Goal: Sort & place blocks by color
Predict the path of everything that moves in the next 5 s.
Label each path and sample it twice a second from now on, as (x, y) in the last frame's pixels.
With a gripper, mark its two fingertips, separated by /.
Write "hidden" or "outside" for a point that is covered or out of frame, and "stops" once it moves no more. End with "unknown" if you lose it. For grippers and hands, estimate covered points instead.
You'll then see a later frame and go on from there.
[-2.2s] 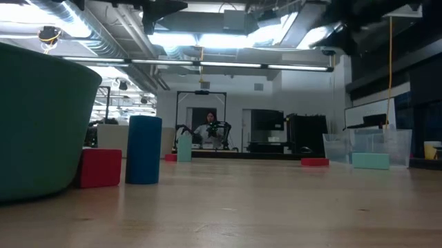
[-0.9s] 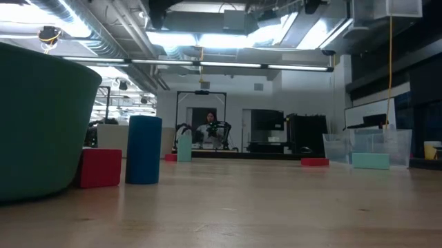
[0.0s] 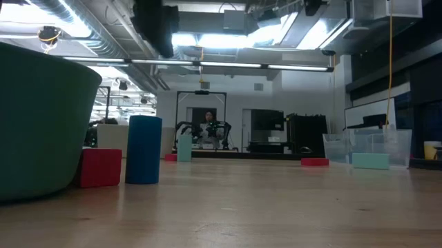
blue cylinder block: (144, 149) (144, 149) (144, 149) (144, 149) (143, 149) (142, 149) (141, 148) (167, 96) (193, 43) (216, 9) (225, 6)
robot's left gripper: (168, 58)/(159, 31) (176, 87)/(157, 70) (166, 118)/(147, 112) (163, 130)/(143, 122) (158, 142)/(136, 136) (159, 140)/(143, 137) (150, 135)/(137, 133) (182, 47)/(180, 39) (196, 31)/(197, 20) (213, 11)/outside (220, 7)/outside
robot's right gripper: outside outside outside outside outside outside outside outside outside/(271, 2) outside/(249, 2) outside/(241, 11)

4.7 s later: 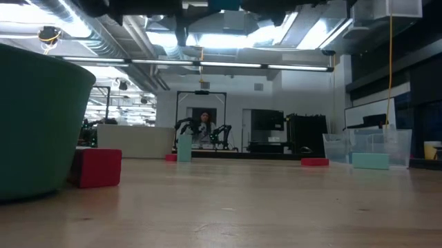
blue cylinder block: (224, 3) (226, 7) (227, 10) (227, 10) (233, 10) (267, 8) (301, 5) (321, 4) hidden (352, 80) (365, 133)
robot's left gripper: (220, 7)/outside (221, 8)/outside (222, 15)/(223, 2) (222, 15)/(223, 3) (222, 16)/outside (210, 18)/outside (184, 6)/outside (177, 4)/outside stops
robot's right gripper: outside/(241, 6) (238, 1)/(240, 14) (231, 5)/(234, 15) (231, 9)/(233, 15) (231, 9)/(232, 14) (253, 18)/(254, 22) (317, 17)/(318, 25) outside/(323, 1) (321, 5)/(321, 17) (351, 74)/(360, 75) (362, 132)/(373, 133)

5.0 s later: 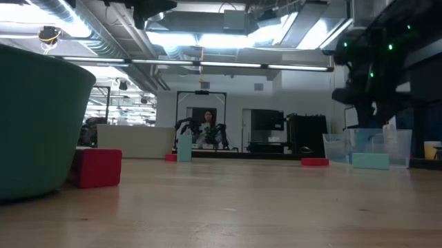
blue cylinder block: (365, 133) (376, 144) (387, 155) (391, 159) stops
robot's left gripper: (177, 4)/outside (176, 5)/outside (176, 5)/outside (176, 5)/outside (177, 7)/outside (177, 6)/outside (185, 61)/(191, 51) (182, 121)/(190, 116) (181, 129)/(190, 125) (181, 135)/(189, 133) (180, 141)/(187, 140)
robot's right gripper: (362, 132)/(373, 133) (373, 152)/(387, 153) (362, 146)/(382, 148) (317, 80)/(336, 92) outside/(277, 10) outside/(272, 6) stops

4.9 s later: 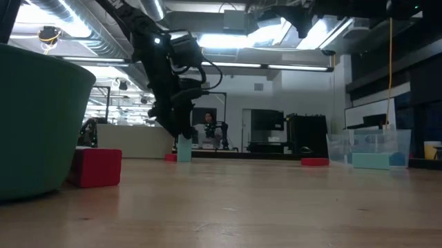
mint green block: (184, 148) (186, 141) (188, 134) (194, 73) (197, 12) (197, 2) (178, 50) (157, 107) hidden hidden hidden
robot's left gripper: (180, 139)/(188, 137) (182, 139)/(188, 139) (185, 139)/(187, 138) (191, 63)/(192, 61) (190, 6)/(190, 2) outside (185, 40)/(186, 37) (153, 105)/(155, 104) (143, 130)/(146, 129) (135, 138)/(137, 138) (133, 140)/(140, 139)
robot's right gripper: outside/(272, 9) outside/(272, 9) outside/(272, 9) outside/(272, 9) outside/(272, 10) outside/(272, 10) outside/(272, 15) outside/(272, 17) outside/(272, 18) outside/(272, 23) outside/(272, 23)

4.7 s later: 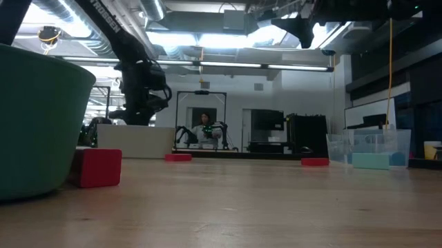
mint green block: (371, 161) (371, 161) (371, 161) (371, 161) (371, 161) (371, 161) (371, 161) (371, 161) (371, 161) (371, 159) (372, 148)
robot's left gripper: (136, 138)/(140, 138) (135, 139)/(142, 137) (161, 102)/(167, 98) (189, 33)/(192, 24) (186, 4)/outside stops
robot's right gripper: outside/(272, 23) outside/(272, 23) outside/(272, 23) outside/(272, 20) outside/(272, 20) (293, 42)/(302, 62) (371, 131)/(396, 130) (360, 154)/(391, 154) (356, 156)/(375, 155) (364, 164)/(379, 161) (375, 150)/(380, 151)

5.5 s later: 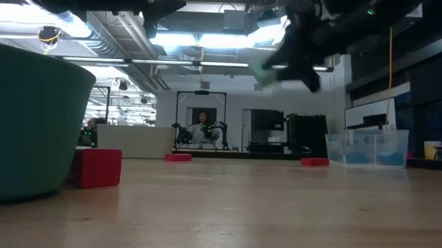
mint green block: (264, 71) (231, 21) (222, 11) (216, 12) (215, 13) (215, 13) (214, 12) (212, 11) (202, 9) (191, 7) (185, 6)
robot's left gripper: (186, 3)/outside (189, 11)/outside (200, 23)/(200, 3) (211, 17)/outside outside (211, 15)/outside (219, 20)/(220, 2) (223, 11)/outside (224, 10)/outside (217, 12)/(217, 2) outside
robot's right gripper: (261, 70)/(265, 80) (228, 20)/(231, 31) (221, 3)/(224, 15) (215, 4)/(216, 16) (215, 8)/(217, 20) (215, 8)/(217, 20) (215, 5)/(216, 18) (215, 4)/(216, 17) (215, 6)/(216, 19) (222, 8)/(225, 33) (266, 15)/(270, 41)

